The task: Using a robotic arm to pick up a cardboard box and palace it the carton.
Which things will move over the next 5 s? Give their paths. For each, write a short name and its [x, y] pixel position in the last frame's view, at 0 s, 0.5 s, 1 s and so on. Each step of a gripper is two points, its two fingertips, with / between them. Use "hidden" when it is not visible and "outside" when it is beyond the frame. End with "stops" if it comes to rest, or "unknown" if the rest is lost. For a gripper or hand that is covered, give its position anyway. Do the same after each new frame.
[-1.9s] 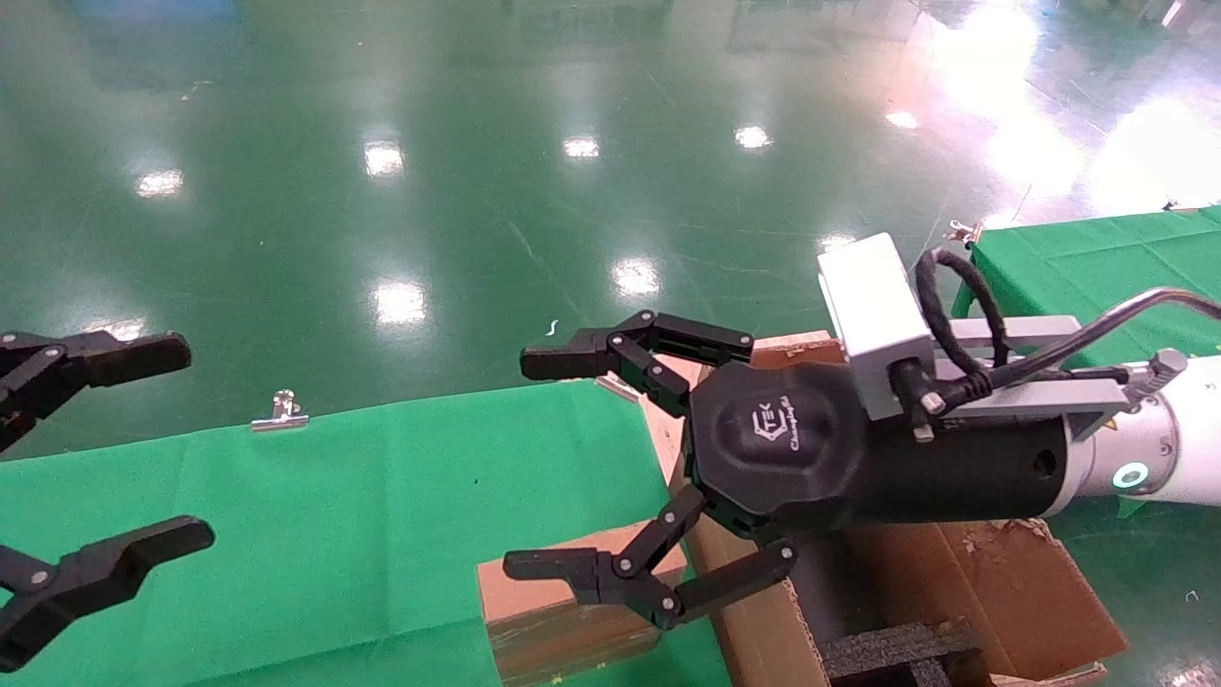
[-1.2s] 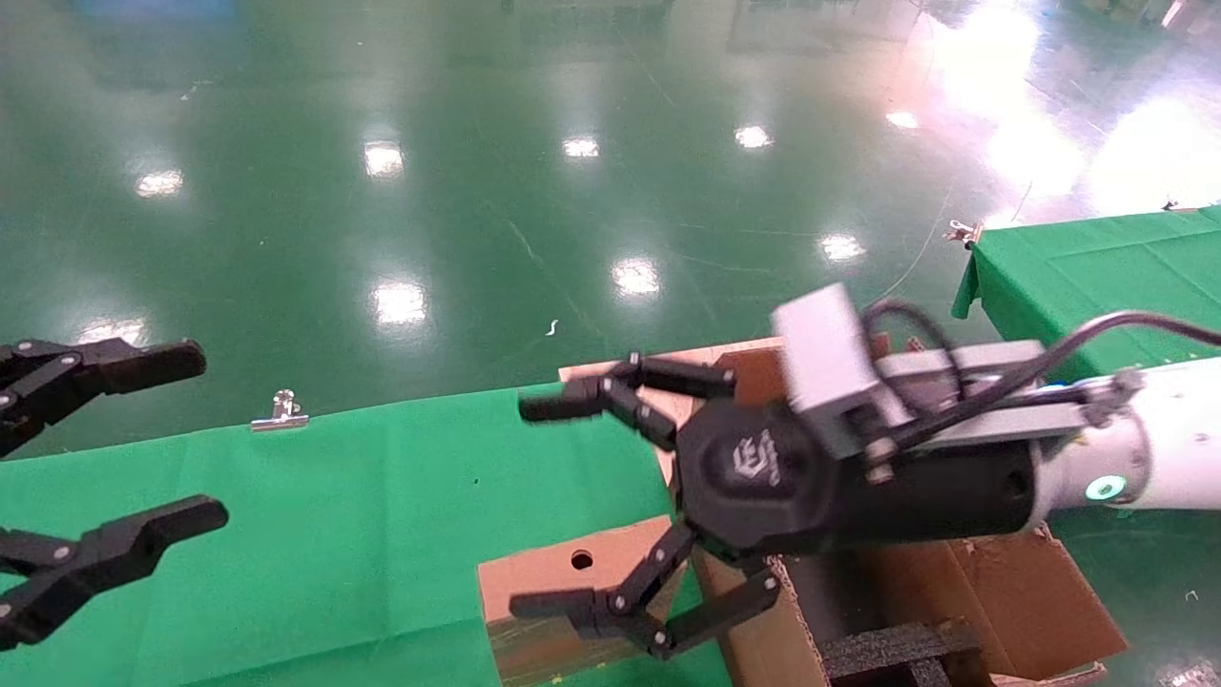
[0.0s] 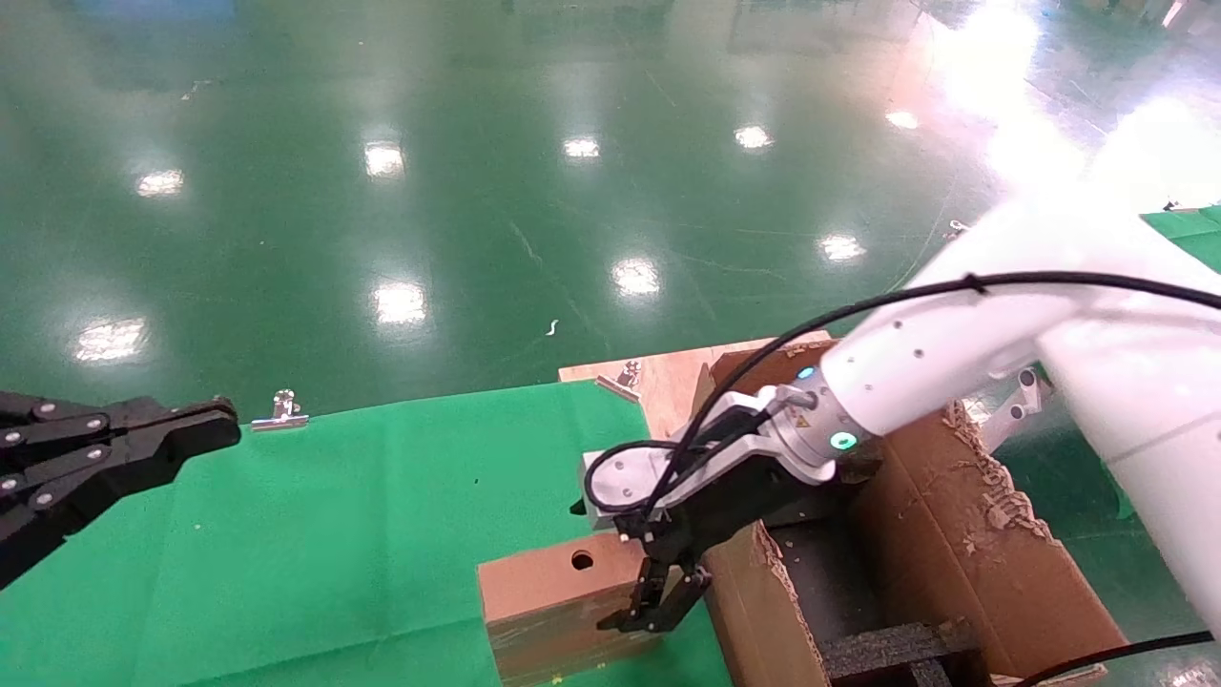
small brown cardboard box: [578, 603] [578, 603] [578, 603] [578, 603] [574, 592] [611, 388] [737, 331] [848, 347] [903, 417] [958, 487] [954, 491]
robot's left gripper: [133, 436]/[130, 420] [133, 432]/[131, 424] [133, 442]/[128, 415] [127, 476]/[111, 389] [108, 514]/[83, 368] [97, 528]/[71, 362] stops
robot's right gripper: [600, 611]/[579, 520] [614, 608]/[585, 523] [612, 606]/[585, 527] [603, 597]/[585, 543] [589, 550]/[582, 526] [623, 374]/[620, 354] [736, 287]/[736, 267] [918, 340]/[921, 322] [994, 448]/[998, 432] [986, 455]/[990, 441] [972, 454]/[979, 446]

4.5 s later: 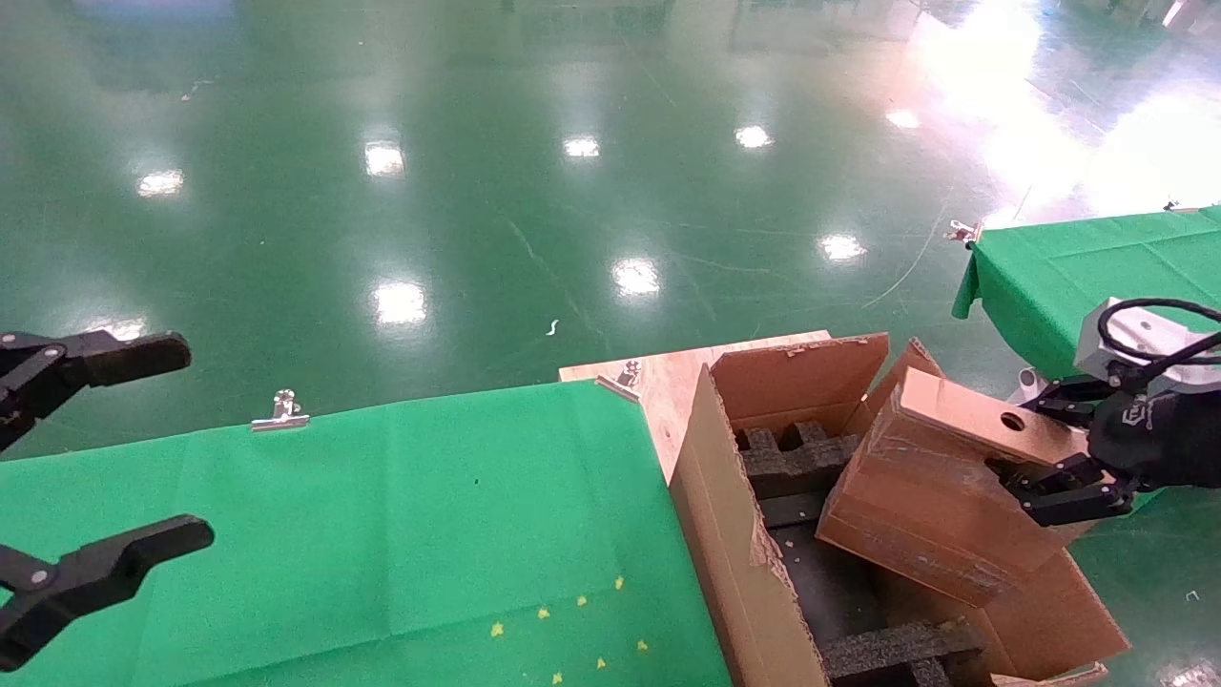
small brown cardboard box: [958, 487] [954, 491] [965, 488] [972, 484] [971, 481] [952, 496] [935, 518] [927, 529] [919, 540] [915, 548] [914, 550]
robot's right gripper: [986, 455]/[990, 441] [972, 454]/[979, 446] [971, 448]/[981, 444] [983, 443]/[994, 440] [979, 445]/[989, 443] [960, 464]/[970, 462] [938, 497]/[948, 495] [917, 521]/[926, 519] [902, 542]/[911, 540] [897, 553]/[906, 551] [896, 552]/[912, 548]

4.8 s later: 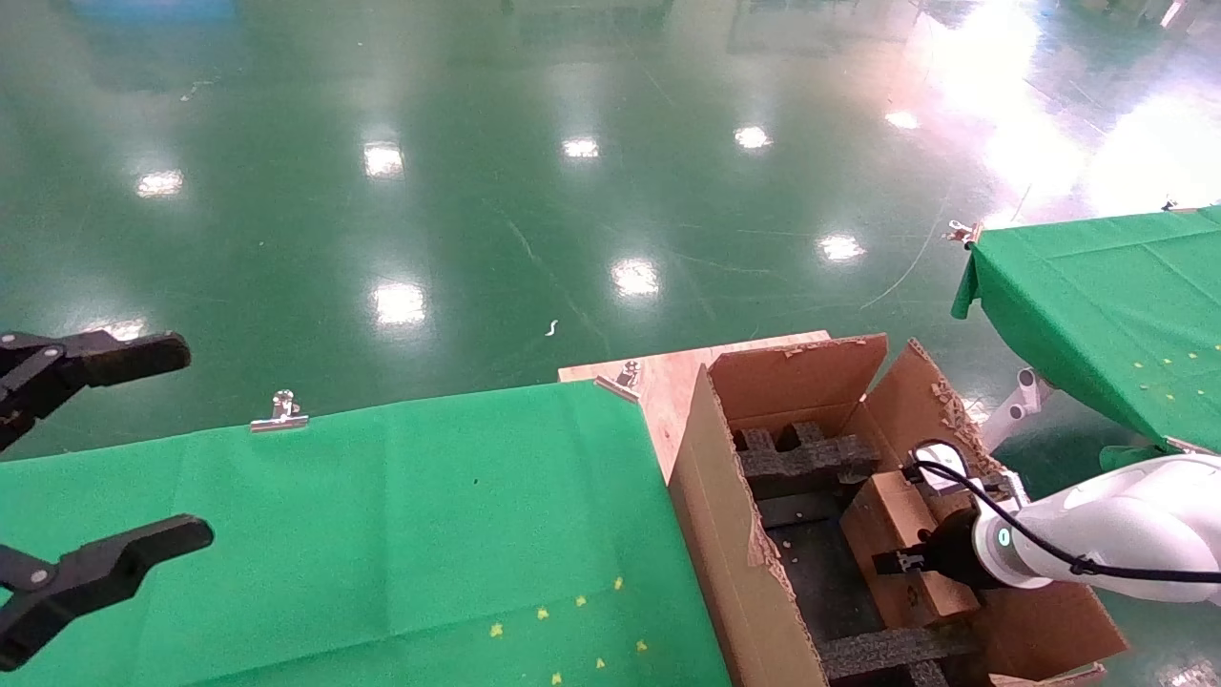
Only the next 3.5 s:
small brown cardboard box: [914, 550] [914, 550] [885, 561] stops
robot's right gripper: [897, 554]/[907, 551] [893, 540]/[920, 535] [852, 460]/[902, 450] [780, 357]/[841, 341] [761, 343]/[822, 323] [706, 379]/[759, 346] [625, 432]/[666, 375] [560, 481]/[587, 391]

